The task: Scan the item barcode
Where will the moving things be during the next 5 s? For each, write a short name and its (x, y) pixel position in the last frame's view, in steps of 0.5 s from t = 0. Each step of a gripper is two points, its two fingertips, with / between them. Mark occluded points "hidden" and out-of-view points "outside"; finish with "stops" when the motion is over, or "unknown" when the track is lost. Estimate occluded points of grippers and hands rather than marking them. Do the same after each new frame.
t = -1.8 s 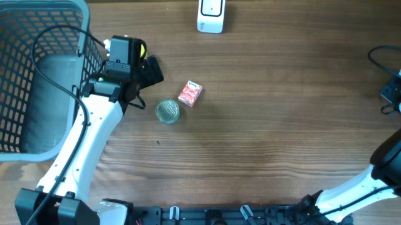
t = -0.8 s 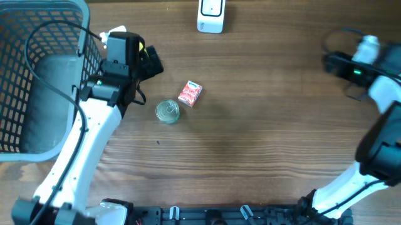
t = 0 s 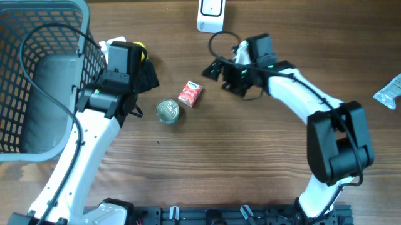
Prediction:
robot's left gripper: (112, 78)/(146, 69) (119, 82)/(151, 73) (114, 84)/(145, 75) (124, 66)/(155, 60) (110, 59)/(141, 55) (109, 49)/(147, 47) (85, 86)/(123, 77) (84, 99)/(122, 89) (86, 99)/(123, 89) stops
robot's right gripper: (203, 74)/(222, 87) (193, 73)/(210, 90) (185, 86)/(202, 102) (198, 90)/(223, 88) (202, 87)/(226, 77) (210, 91)/(233, 78) (198, 74)/(225, 70) (191, 67)/(217, 76) (181, 78)/(202, 93) (182, 84)/(197, 95) (185, 88)/(203, 95)

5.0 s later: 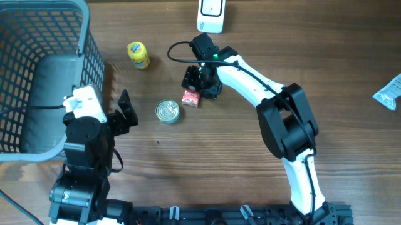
red tissue pack: (192, 95) (191, 95) (190, 95) (189, 95) (188, 95) (190, 94) (190, 94) (192, 94) (194, 98) (197, 114) (194, 120)
robot's right gripper: (186, 87)/(203, 95) (185, 94)/(206, 103) (176, 97)/(194, 103) (181, 106)/(208, 101) (183, 92)/(207, 78) (178, 91)/(200, 77) (178, 96)/(200, 82) (183, 93)/(197, 85) (188, 92)/(200, 88) (194, 113)/(208, 116) (188, 116)/(201, 124)

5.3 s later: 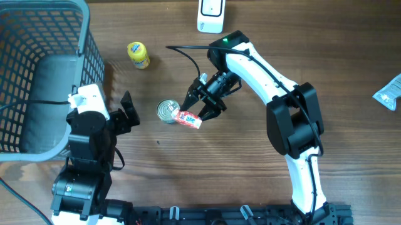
red tissue pack: (187, 119) (187, 106) (188, 60) (188, 8) (192, 3) (216, 6) (215, 7) hidden (389, 68) (391, 78) (382, 81)
robot's right gripper: (181, 114)/(192, 123) (179, 102)/(190, 108) (186, 58)/(197, 55) (187, 7)/outside (192, 2)/outside outside (213, 11)/(226, 5) (295, 7)/(312, 4) outside (394, 75)/outside (378, 75)/outside

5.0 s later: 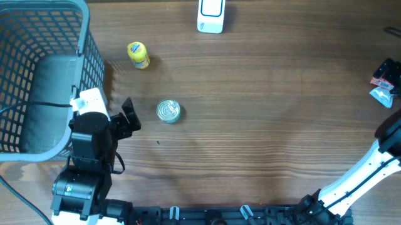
red tissue pack: (382, 81) (379, 69) stops
tin can with green label: (169, 111) (169, 111) (169, 111) (169, 111) (169, 112) (169, 114) (170, 115) (171, 116) (174, 114) (181, 107) (192, 101)
robot's left gripper: (92, 110)/(128, 100) (92, 108)/(127, 98) (91, 105)/(127, 94) (91, 102)/(126, 91) (76, 91)/(118, 84) (78, 96)/(120, 90) (79, 98)/(120, 92) stops
robot's right gripper: (378, 75)/outside (347, 20)/(365, 37) (212, 64)/(239, 61) (192, 68)/(216, 86) (166, 83)/(190, 104) (162, 101)/(183, 120) (159, 106)/(179, 125) (165, 108)/(180, 123) (166, 108)/(182, 122) (173, 99)/(192, 109) (183, 95)/(202, 105)

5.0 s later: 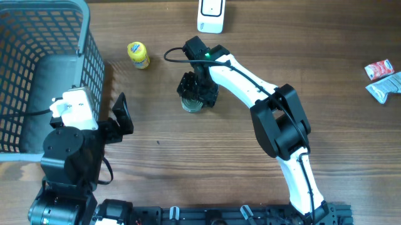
tin can with green label: (192, 101) (200, 97) (203, 94) (200, 93) (196, 92) (194, 91) (194, 87) (194, 84) (207, 70) (222, 31) (223, 13)
robot's right gripper: (183, 95)/(202, 105) (191, 92)/(211, 101) (195, 82)/(217, 90) (197, 89)/(217, 99) (191, 85)/(208, 100) (183, 76)/(196, 95) (182, 73)/(194, 93) (183, 73)/(196, 92) (198, 65)/(215, 71) (211, 29)/(233, 27) (213, 2)/outside

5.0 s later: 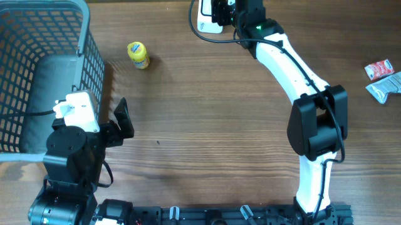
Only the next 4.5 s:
tin can with green label: (223, 13) (220, 10) (217, 9) (218, 10) (220, 12) (245, 13) (337, 40) (390, 65) (384, 86) (383, 94)
robot's right gripper: (213, 2)/outside outside outside outside (209, 2)/outside outside (326, 17)/(354, 20) outside (383, 84)/outside (382, 80)/outside

